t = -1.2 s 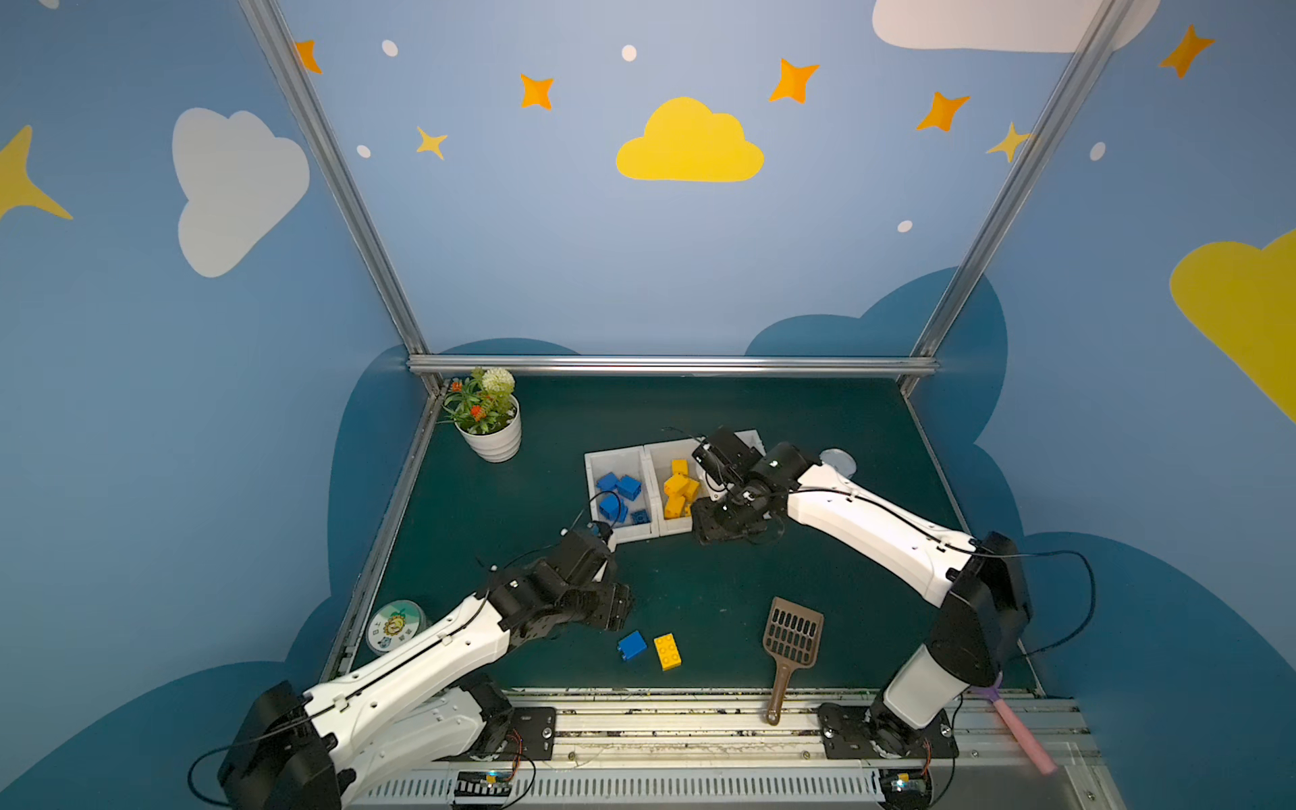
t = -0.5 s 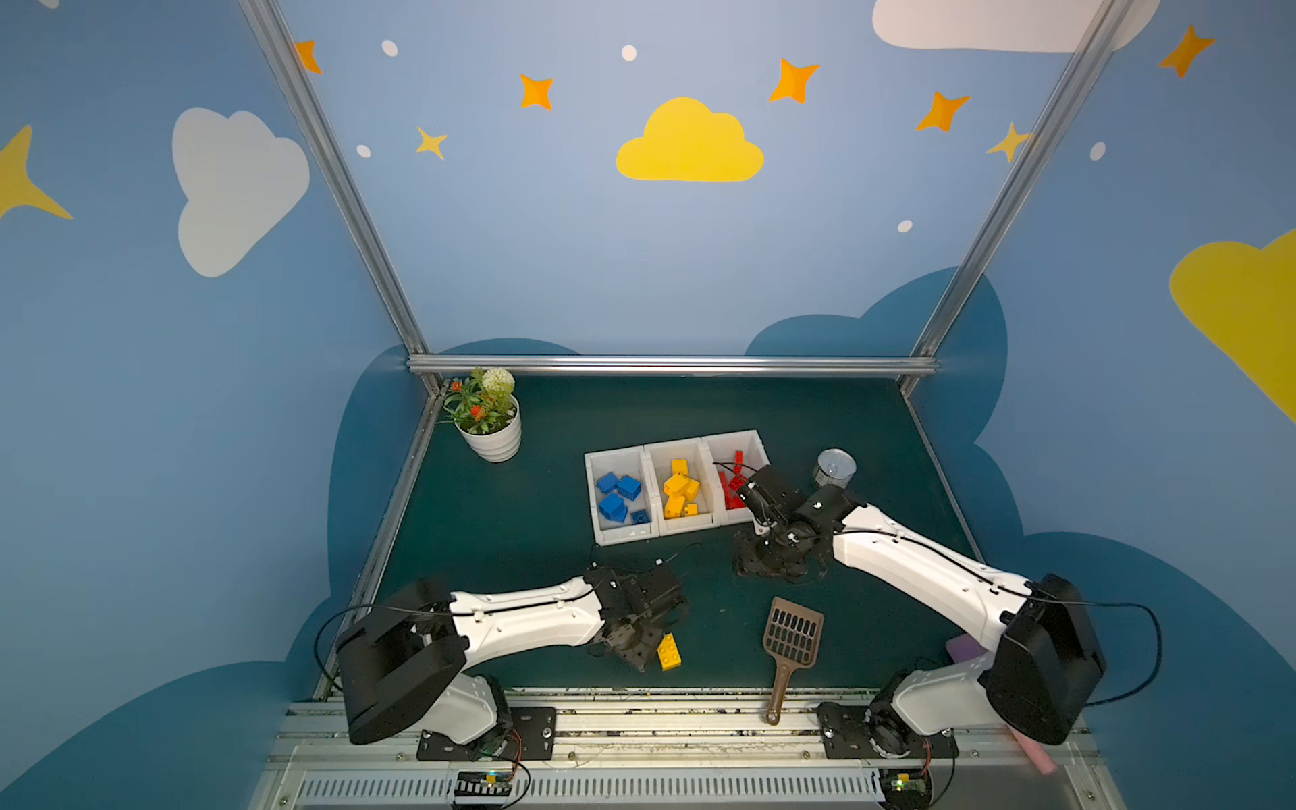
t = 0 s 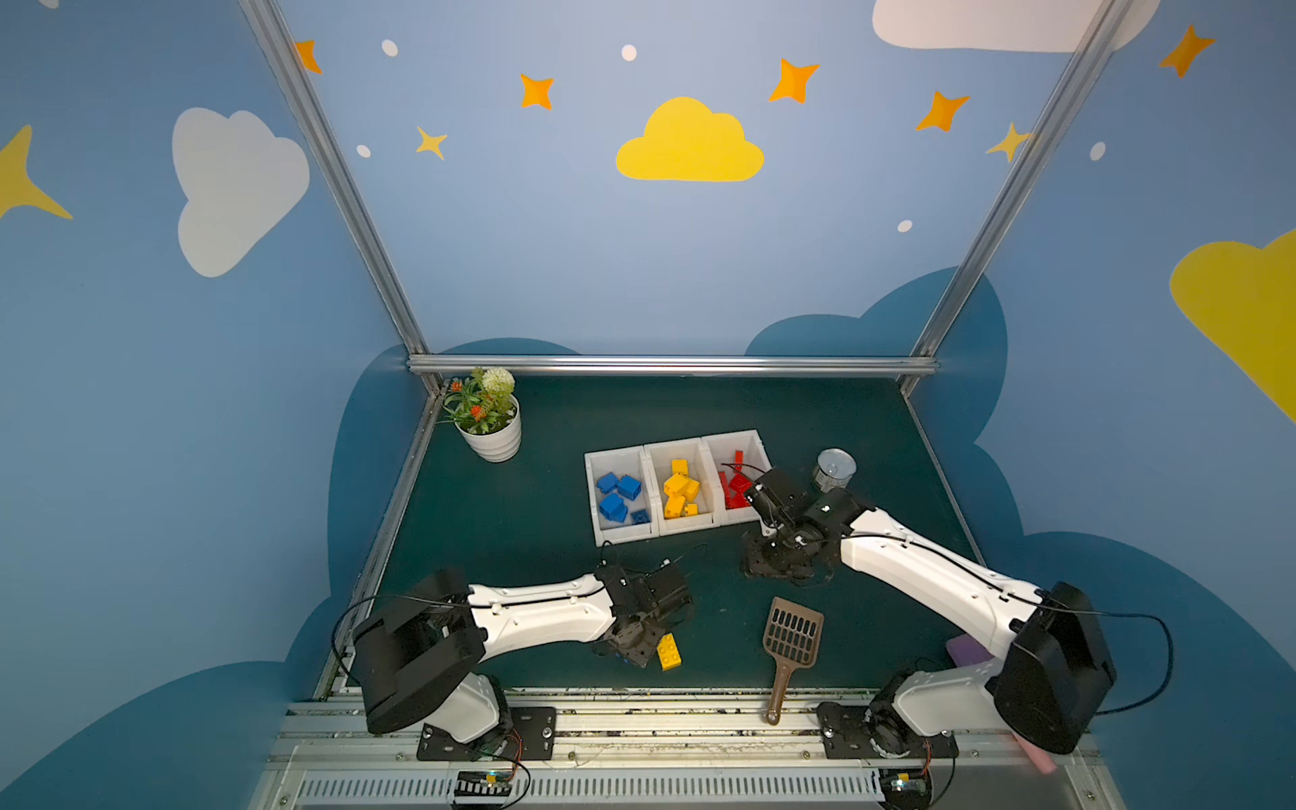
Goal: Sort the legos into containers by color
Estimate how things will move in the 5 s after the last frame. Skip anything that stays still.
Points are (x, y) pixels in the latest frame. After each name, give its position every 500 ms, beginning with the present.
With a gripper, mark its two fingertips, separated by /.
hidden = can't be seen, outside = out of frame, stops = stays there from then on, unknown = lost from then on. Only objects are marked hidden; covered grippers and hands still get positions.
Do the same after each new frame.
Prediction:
yellow lego brick: (666, 652) (666, 652) (666, 652) (666, 652) (666, 652) (666, 652) (670, 650) (673, 603) (674, 514) (673, 484) (672, 483)
left gripper: (632, 662)/(648, 640) (627, 560)/(639, 540) (623, 514)/(635, 498) (622, 503)/(631, 485) (604, 519)/(610, 494) (585, 548)/(587, 518) (580, 558)/(580, 528) (579, 560)/(578, 530) (577, 564)/(576, 532) (572, 559)/(570, 528) (564, 549)/(562, 521)
right gripper: (751, 573)/(747, 551) (754, 573)/(750, 551) (755, 573)/(751, 551) (747, 584)/(743, 562) (705, 617)/(690, 599) (678, 641)/(652, 637) (681, 642)/(655, 648) (685, 597)/(664, 602) (691, 514)/(673, 507) (722, 495)/(710, 481) (766, 508)/(760, 489)

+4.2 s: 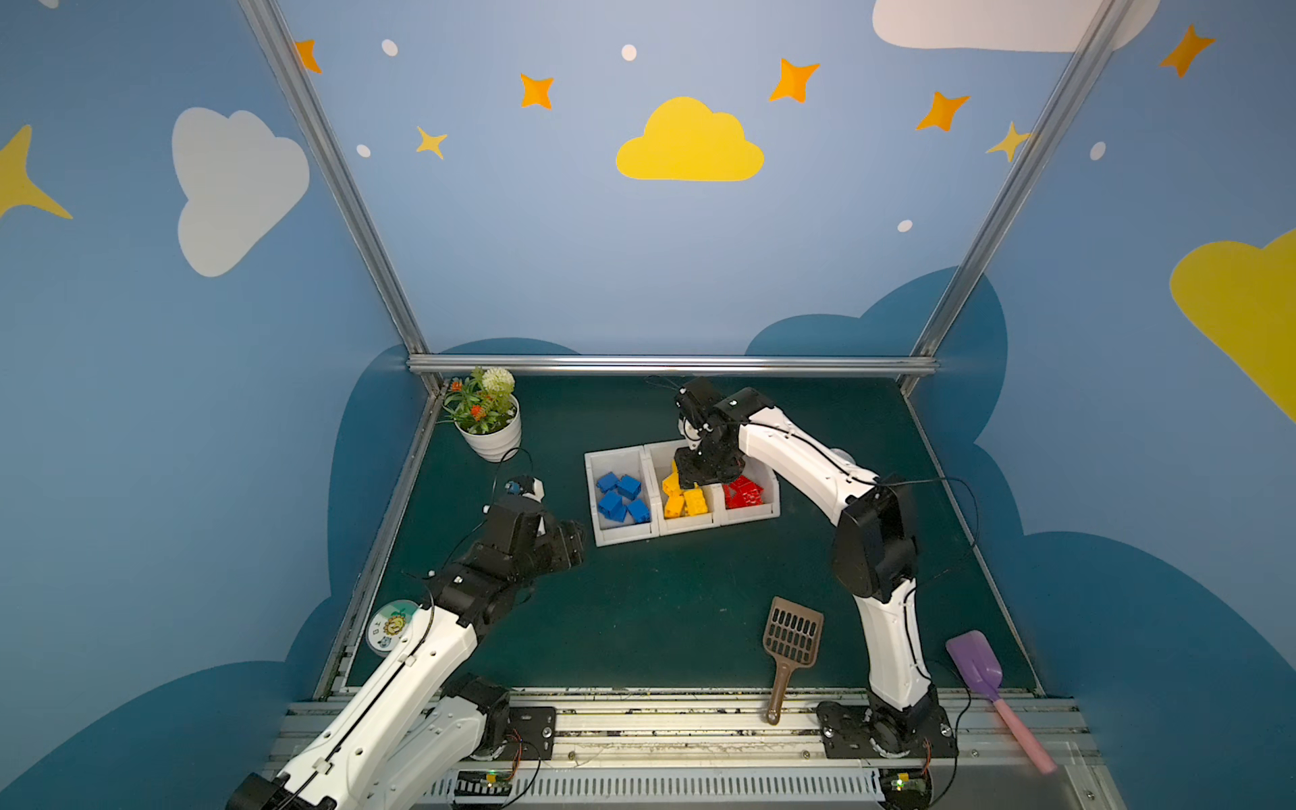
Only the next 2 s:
left gripper: (577, 565)/(575, 533) (569, 556)/(567, 526) (561, 546)/(559, 519) (553, 537)/(551, 512) (554, 531)/(552, 507)
right gripper: (693, 486)/(676, 476) (736, 500)/(726, 484) (780, 513)/(776, 492) (824, 526)/(826, 500) (821, 522)/(823, 496)

